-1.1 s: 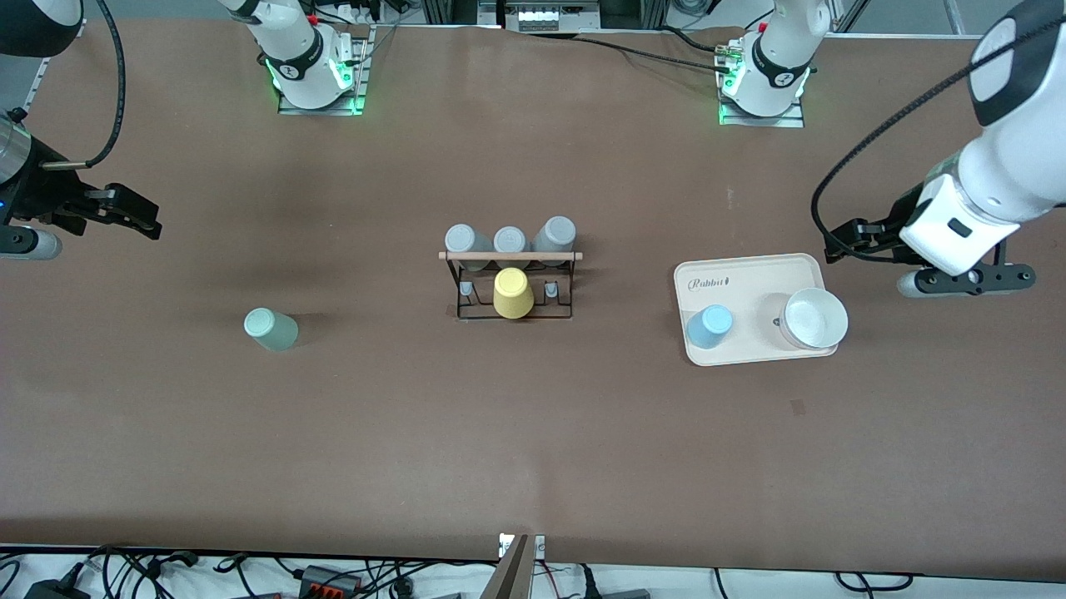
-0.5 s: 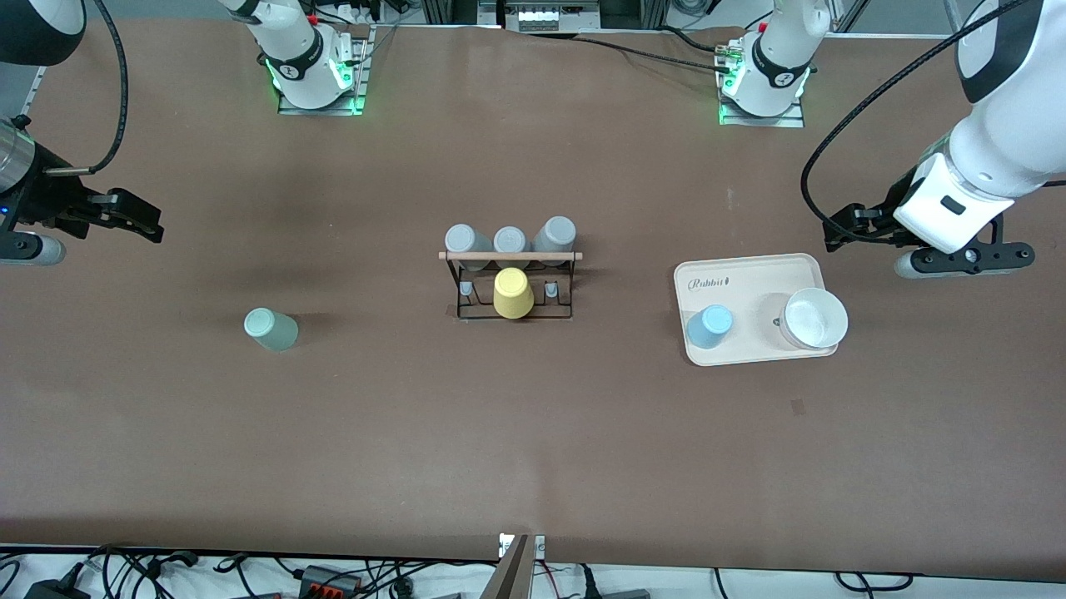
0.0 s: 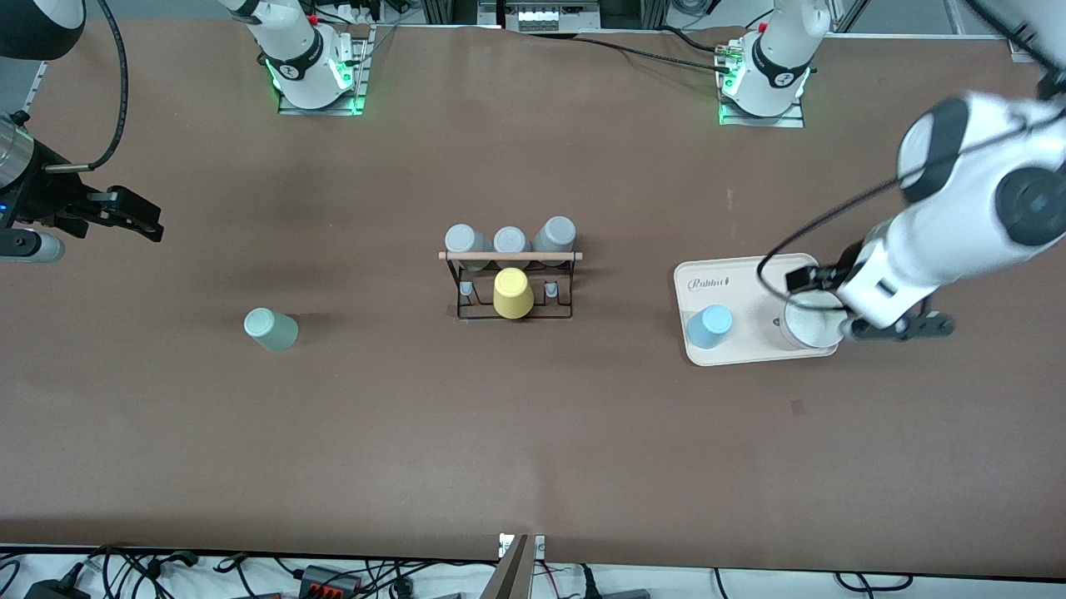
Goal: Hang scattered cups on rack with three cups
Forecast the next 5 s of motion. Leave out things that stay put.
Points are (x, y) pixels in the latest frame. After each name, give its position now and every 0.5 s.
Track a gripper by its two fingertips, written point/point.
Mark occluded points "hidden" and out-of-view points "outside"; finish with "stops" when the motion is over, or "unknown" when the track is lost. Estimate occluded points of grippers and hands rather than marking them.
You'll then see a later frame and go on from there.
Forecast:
blue cup: (710, 326) (710, 326) (710, 326) (710, 326) (710, 326) (679, 319) (618, 304) (565, 299) (555, 299) hidden hidden
robot's left gripper: (792, 288)/(848, 286) (731, 342)/(778, 341) (704, 331)/(749, 332) (697, 322)/(741, 324) (696, 321)/(726, 323) (696, 324)/(729, 328) (598, 282)/(634, 284) (553, 285)/(587, 284) (543, 290)/(576, 289) (538, 297)/(572, 297) (592, 329)/(644, 323)
robot's right gripper: (88, 231)/(156, 235) (88, 231)/(157, 235) (88, 231)/(157, 234) (89, 230)/(157, 234) (89, 230)/(157, 234) (89, 230)/(157, 234) (116, 250)/(180, 253) (185, 303)/(239, 304) (221, 324)/(268, 324) (235, 326)/(280, 325) (246, 326)/(276, 325)

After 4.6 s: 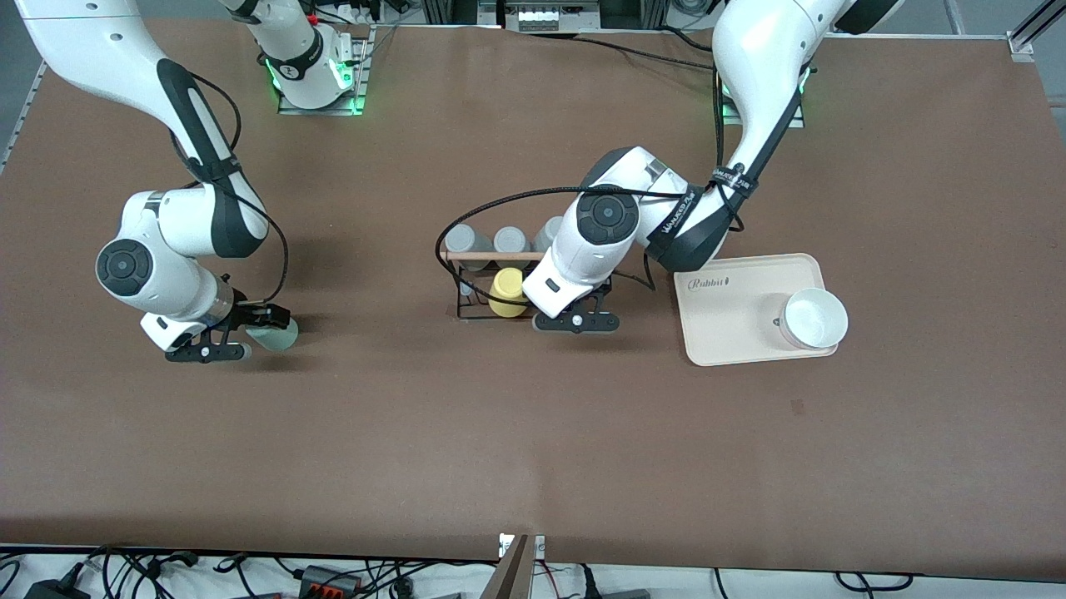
pale green cup: (272, 329) (281, 332) (292, 334) (362, 317) (436, 293) (460, 290) (464, 292) stops
robot's left gripper: (537, 299)/(575, 299) (618, 336)/(671, 327) (752, 323)/(809, 313) (802, 286)/(862, 274) (813, 280)/(871, 269) (818, 270)/(878, 258) (815, 268)/(875, 257) (815, 268)/(875, 257) (805, 266)/(864, 256) (790, 262)/(849, 254) (787, 262)/(846, 253)
robot's right gripper: (236, 325)/(281, 324) (246, 326)/(276, 325) (262, 330)/(295, 327) (343, 308)/(377, 310) (412, 273)/(446, 280) (434, 274)/(467, 282) (447, 283)/(478, 292) (402, 297)/(452, 310) (197, 293)/(257, 302) (102, 265)/(165, 270) (116, 221)/(178, 225)

